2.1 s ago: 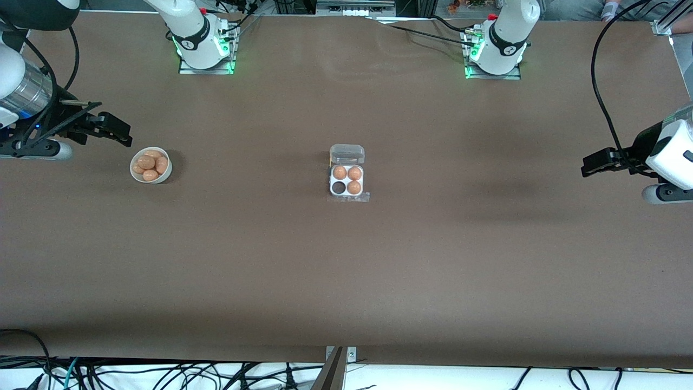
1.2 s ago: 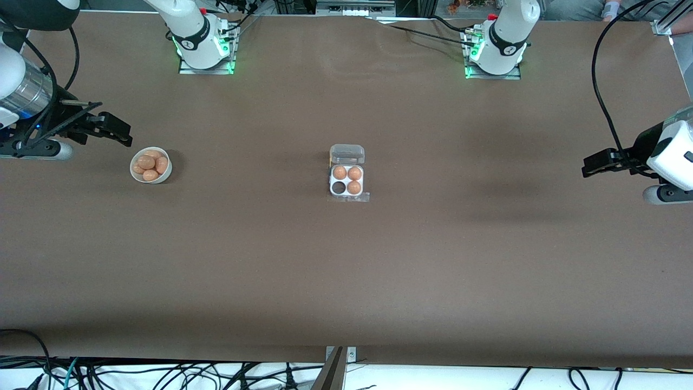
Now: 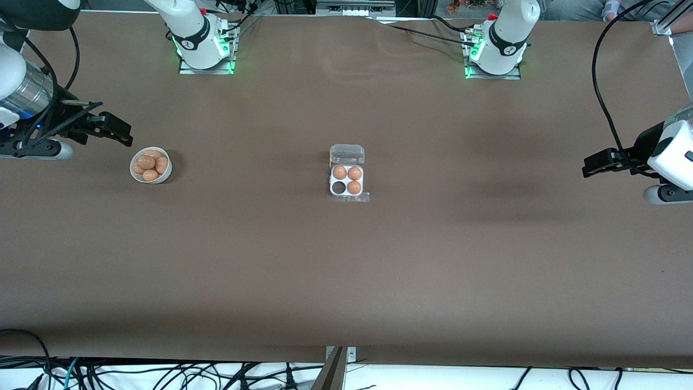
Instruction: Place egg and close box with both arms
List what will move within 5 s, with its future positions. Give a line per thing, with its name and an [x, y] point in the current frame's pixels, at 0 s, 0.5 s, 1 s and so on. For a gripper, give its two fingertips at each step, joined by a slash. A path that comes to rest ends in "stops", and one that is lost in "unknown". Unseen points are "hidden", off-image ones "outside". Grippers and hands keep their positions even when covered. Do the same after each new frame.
robot's right gripper: [88, 141]/[129, 143] [90, 141]/[131, 143] [103, 148]/[143, 149] [122, 164]/[157, 167] [127, 169]/[158, 172] [130, 163]/[159, 165] [132, 160]/[161, 161] [134, 161]/[160, 162] [137, 163]/[159, 164] stops

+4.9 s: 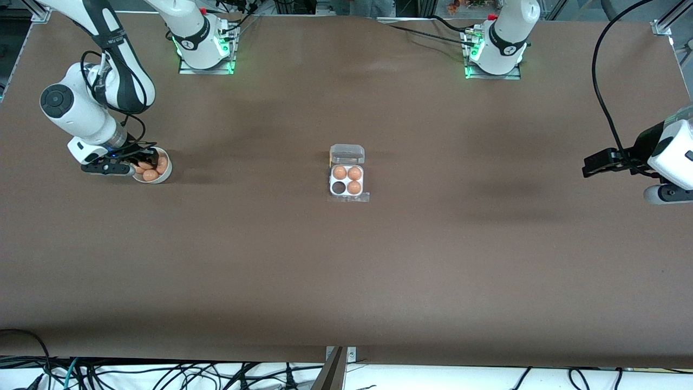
brown egg: [146, 163] [146, 163] [143, 165] [140, 168] [146, 172] [201, 172] [259, 171] [324, 167] hidden hidden hidden
robot's right gripper: [139, 164]/[154, 165] [140, 164]/[154, 165] [136, 168]/[150, 168] [131, 170]/[146, 170] [139, 174]/[154, 174] [182, 178]/[197, 178] [245, 175]/[260, 177] [307, 170]/[322, 174] [331, 182]/[346, 186] stops

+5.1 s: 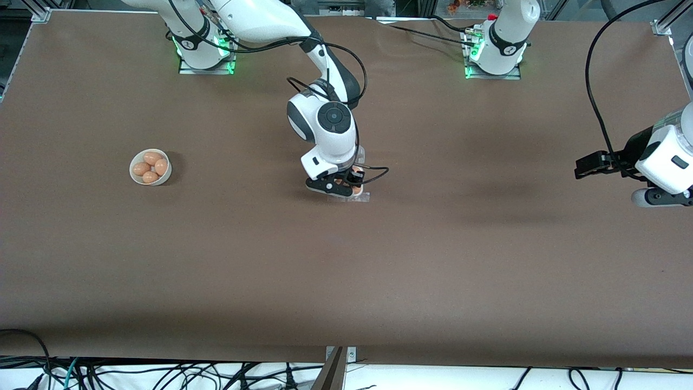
robot's left gripper: [578, 174]/[620, 172] [567, 175]/[606, 174] [527, 172]/[537, 172] [461, 161]/[461, 161] [413, 149]/[413, 149] [379, 130]/[379, 130] [358, 127]/[358, 127] [352, 127]/[352, 127] [352, 129]/[352, 129] [352, 141]/[352, 141] [351, 155]/[351, 155]
robot's right gripper: [329, 182]/[349, 187] [320, 188]/[349, 194] [288, 199]/[318, 204] [241, 206]/[274, 208] [168, 196]/[203, 198] [100, 150]/[138, 153] [79, 144]/[121, 145] [87, 144]/[129, 144] stops

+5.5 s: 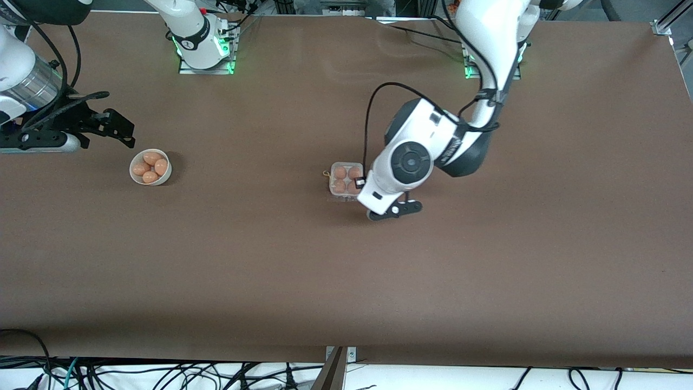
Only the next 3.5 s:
robot's left gripper: [370, 182]/[376, 181] [432, 208]/[461, 201] [500, 222]/[535, 209] [560, 220]/[598, 208] [580, 186]/[618, 179] [581, 147]/[621, 141] [578, 136]/[617, 130] [581, 135]/[620, 130]

